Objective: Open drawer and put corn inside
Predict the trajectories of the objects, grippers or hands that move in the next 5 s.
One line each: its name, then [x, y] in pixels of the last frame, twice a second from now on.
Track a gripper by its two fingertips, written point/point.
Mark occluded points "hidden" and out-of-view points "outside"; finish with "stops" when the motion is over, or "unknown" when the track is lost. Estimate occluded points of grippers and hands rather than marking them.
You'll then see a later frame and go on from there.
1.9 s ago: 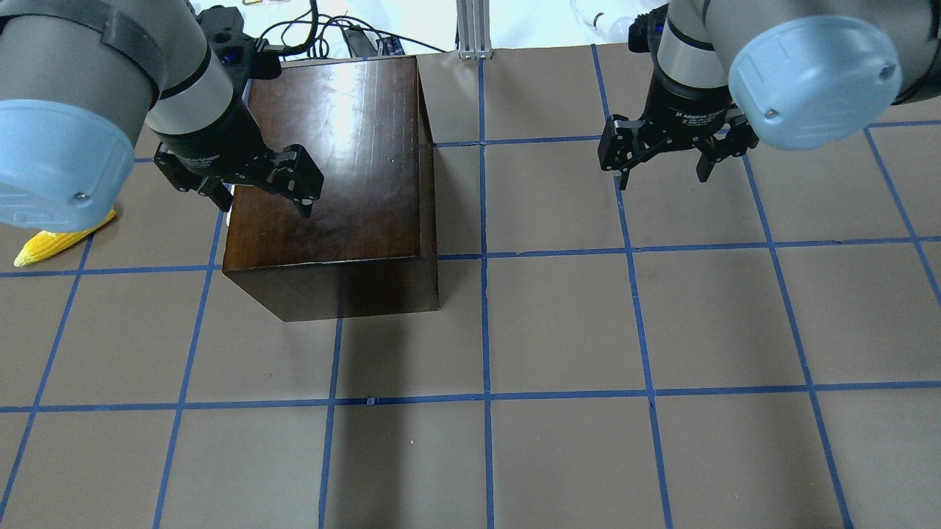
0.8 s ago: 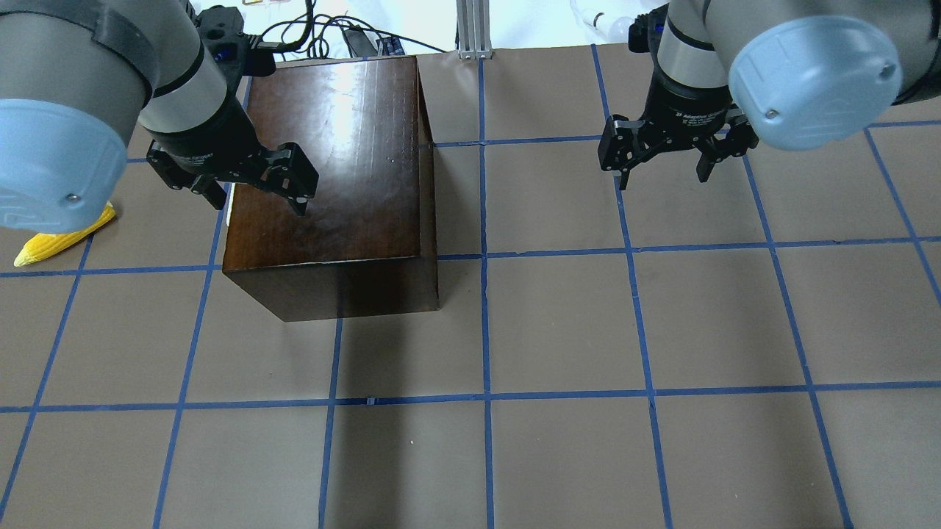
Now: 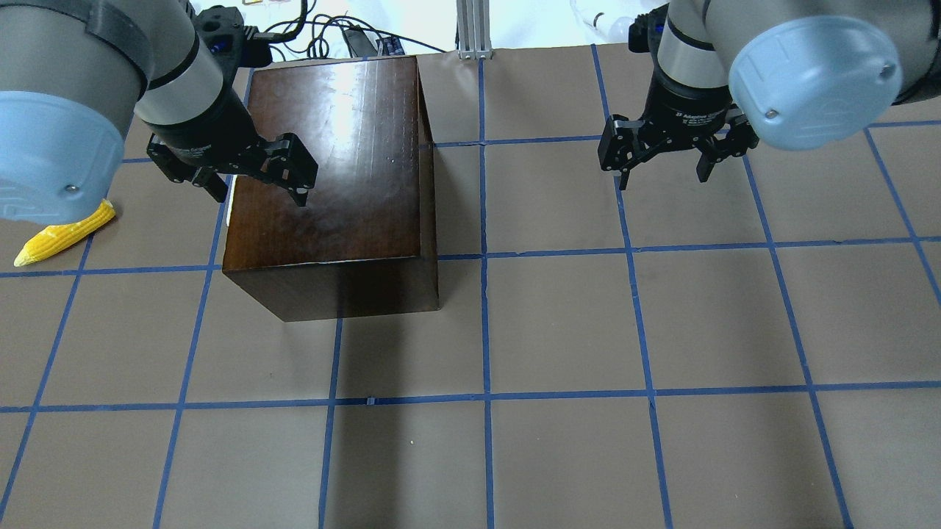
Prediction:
robot's left gripper: [229, 197]/[302, 200] [218, 194]/[289, 191] [183, 184]/[254, 182] [123, 170]/[191, 170] [93, 179]/[152, 179] [124, 195]/[175, 191] [145, 205]/[192, 197] [166, 204]/[211, 191] [186, 201]/[228, 186] [195, 204]/[237, 189] [203, 208]/[245, 192]

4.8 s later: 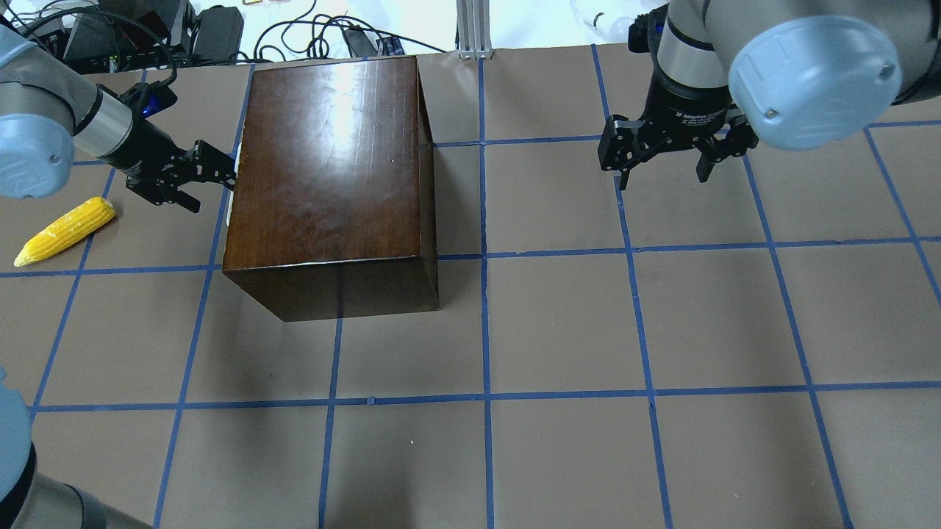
wooden drawer with white handle: [312, 190] [312, 190] [312, 190] [311, 190] [307, 190] [300, 190] [293, 191] [288, 191] [280, 191] [265, 193] [254, 194]
robot's left gripper: [201, 207]/[243, 191] [203, 208]/[245, 192] [202, 207]/[244, 192] [200, 207]/[242, 193] [194, 202]/[236, 188] [187, 204]/[229, 192] [181, 204]/[223, 194] [176, 199]/[219, 191] [171, 200]/[213, 193] [156, 201]/[198, 195] [141, 198]/[183, 193]

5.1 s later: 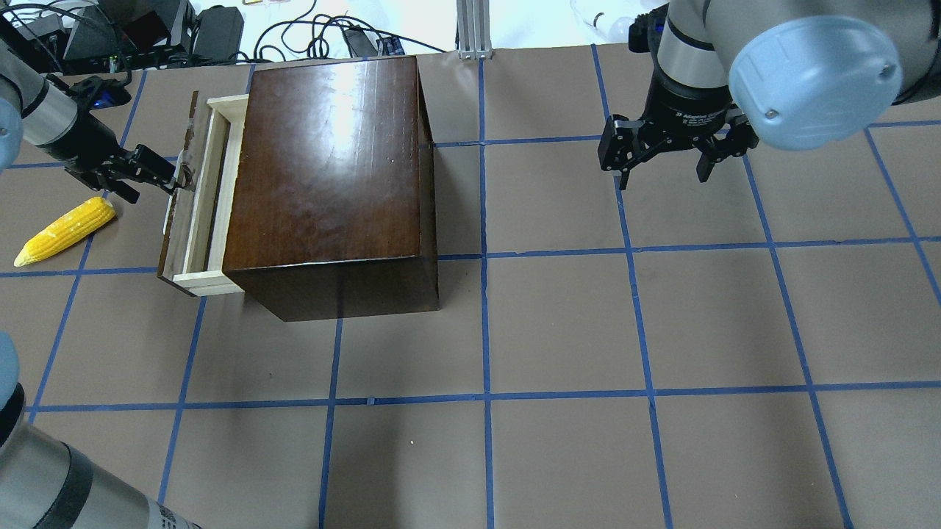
yellow corn cob: [66, 231] [66, 231] [66, 231] [66, 231] [66, 231] [66, 231] [66, 231] [65, 231] [63, 233] [46, 220] [14, 196]
wooden drawer with white handle: [251, 194] [233, 195] stops
robot's left gripper: [138, 199]/[180, 195] [119, 202]/[161, 200] [112, 199]/[154, 198] [80, 183]/[124, 186] [32, 175]/[69, 193] [15, 198]/[39, 224] [33, 212]/[48, 242] [52, 219]/[65, 250] [58, 227]/[68, 248] [42, 219]/[46, 228] [2, 199]/[9, 208]

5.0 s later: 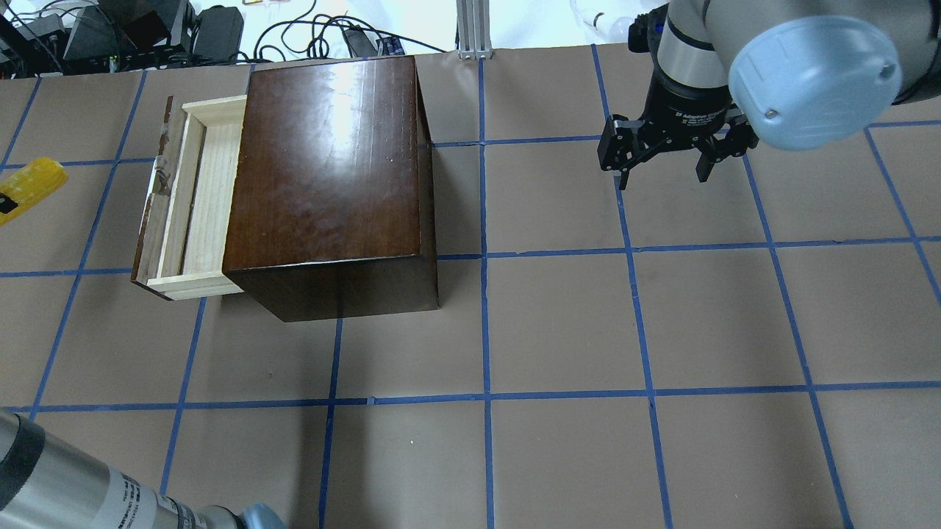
yellow corn cob: [15, 197] [3, 170] [47, 154] [106, 145] [153, 157] [179, 163] [194, 176] [197, 181] [197, 199] stops
robot's left gripper: [4, 200]/[11, 208] outside [17, 158]/[30, 160] [101, 146]/[116, 147] [148, 161]/[162, 161] [174, 166]/[187, 165] [189, 180]/[201, 179] [184, 187]/[213, 185] [165, 176]/[215, 172] [140, 149]/[198, 144] [169, 126]/[235, 120]

